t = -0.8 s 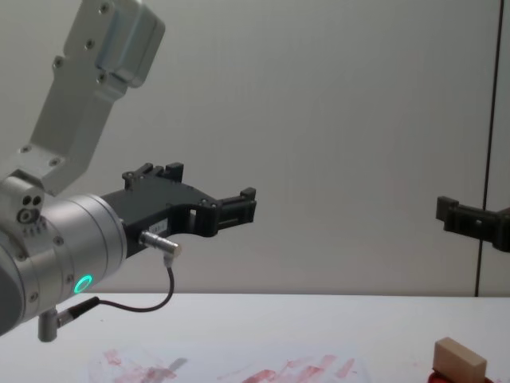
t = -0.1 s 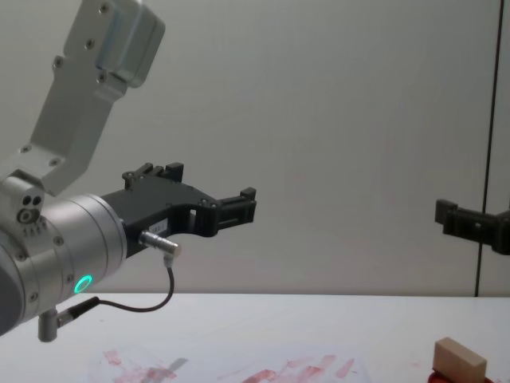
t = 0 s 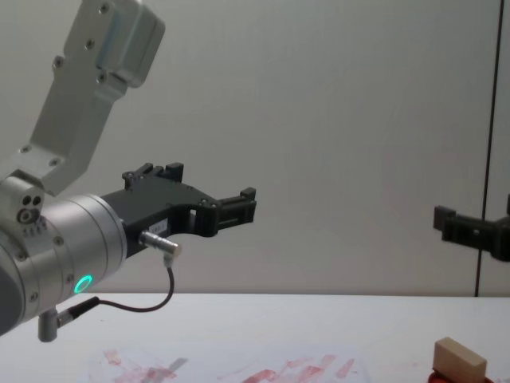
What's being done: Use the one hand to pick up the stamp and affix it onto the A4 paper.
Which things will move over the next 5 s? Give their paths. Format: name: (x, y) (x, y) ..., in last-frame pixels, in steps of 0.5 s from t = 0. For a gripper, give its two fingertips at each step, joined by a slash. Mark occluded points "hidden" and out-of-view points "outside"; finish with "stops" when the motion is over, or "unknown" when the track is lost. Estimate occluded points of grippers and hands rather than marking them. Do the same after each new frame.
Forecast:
wooden block stamp: (460, 361) (460, 361) (460, 361) (460, 361) (460, 361) (457, 354) (433, 342) (386, 337) (354, 350) (342, 370) (340, 375)
right gripper: (440, 217)/(508, 203) (440, 277)/(506, 259) (439, 329)/(500, 308) (436, 349)/(488, 329) (440, 360)/(476, 345) (446, 351)/(466, 341) (422, 337)/(441, 328) (375, 331)/(394, 321) (343, 346)/(361, 334) (330, 368)/(348, 355) (328, 372)/(346, 360)

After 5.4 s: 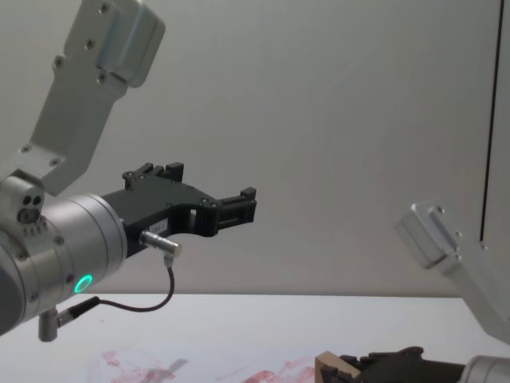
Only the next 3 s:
wooden block stamp: (338, 379) (349, 329) (395, 323) (437, 323) (458, 344) (460, 357) (459, 361)
right gripper: (326, 375)/(345, 363) (338, 324)/(357, 314) (384, 317)/(403, 308) (426, 317)/(445, 308) (447, 341)/(466, 331) (447, 351)/(471, 339) (432, 336)/(481, 316)

